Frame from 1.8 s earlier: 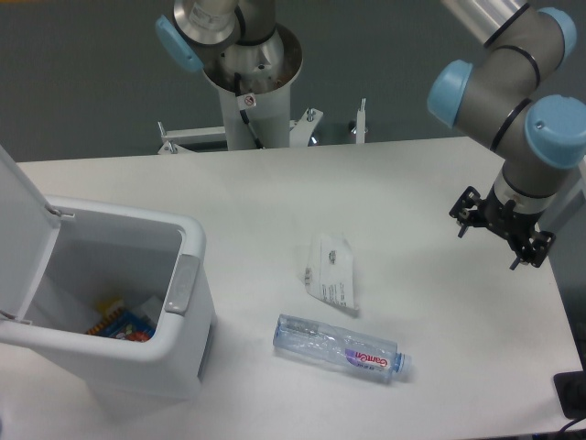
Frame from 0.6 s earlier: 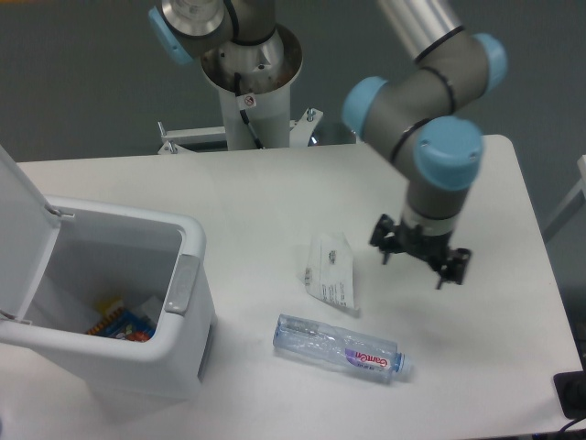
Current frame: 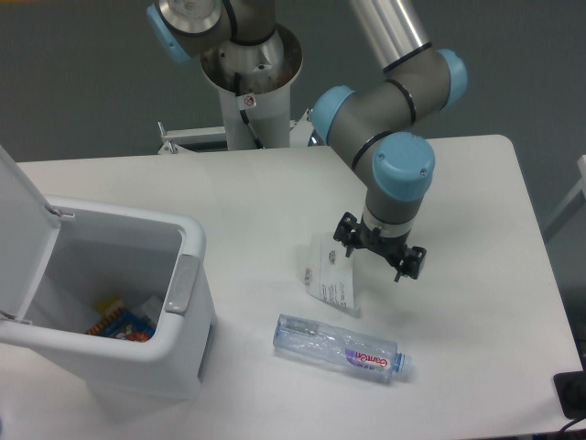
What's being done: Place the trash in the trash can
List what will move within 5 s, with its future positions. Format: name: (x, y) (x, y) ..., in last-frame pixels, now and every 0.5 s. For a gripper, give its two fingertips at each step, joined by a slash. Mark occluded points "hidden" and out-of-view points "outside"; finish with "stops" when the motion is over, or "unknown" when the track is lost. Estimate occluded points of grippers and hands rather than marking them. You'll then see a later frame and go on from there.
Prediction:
white plastic wrapper: (331, 272) (331, 272) (338, 278) (345, 284) (350, 287) (337, 291) (273, 285) (180, 269) (138, 268) (140, 283) (142, 298)
gripper: (399, 276)/(354, 253) (368, 278)/(325, 255) (352, 272)/(328, 257) (342, 266)/(342, 266) (354, 259)/(354, 259) (340, 268)/(340, 268) (270, 255)/(270, 255) (178, 243)/(178, 243) (147, 243)/(103, 216) (197, 266)/(126, 232) (367, 297)/(301, 283)

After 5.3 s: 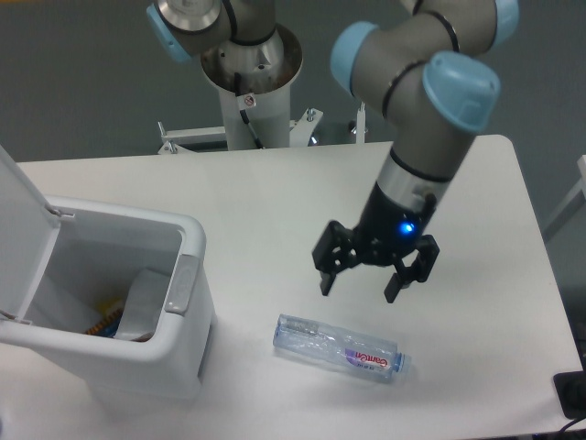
clear plastic bottle: (341, 348) (341, 348) (341, 348) (341, 348) (341, 348) (341, 348) (340, 346) (358, 333) (395, 337) (386, 332) (283, 314)
gripper: (387, 296)/(328, 288) (405, 317)/(356, 327) (416, 325)/(374, 345) (418, 323)/(378, 348) (407, 335)/(375, 368) (382, 332)/(362, 374) (376, 349)/(365, 373) (393, 340)/(379, 362) (445, 347)/(425, 371) (452, 348)/(418, 364) (297, 336)/(249, 326)

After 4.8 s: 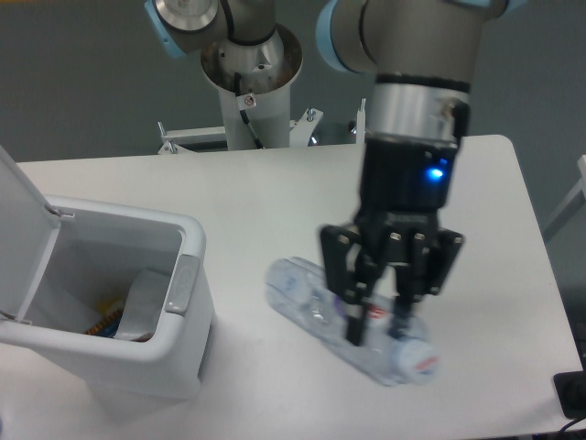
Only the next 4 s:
clear plastic bottle: (350, 321) (199, 304) (117, 301) (71, 300) (73, 310) (81, 318) stops
gripper: (394, 334)/(353, 337) (209, 336)/(161, 315) (131, 320)/(88, 296) (81, 327)/(34, 295) (87, 326)/(31, 281) (200, 335)/(127, 295) (358, 321)/(285, 301) (464, 289)/(401, 272) (492, 252)/(445, 222)

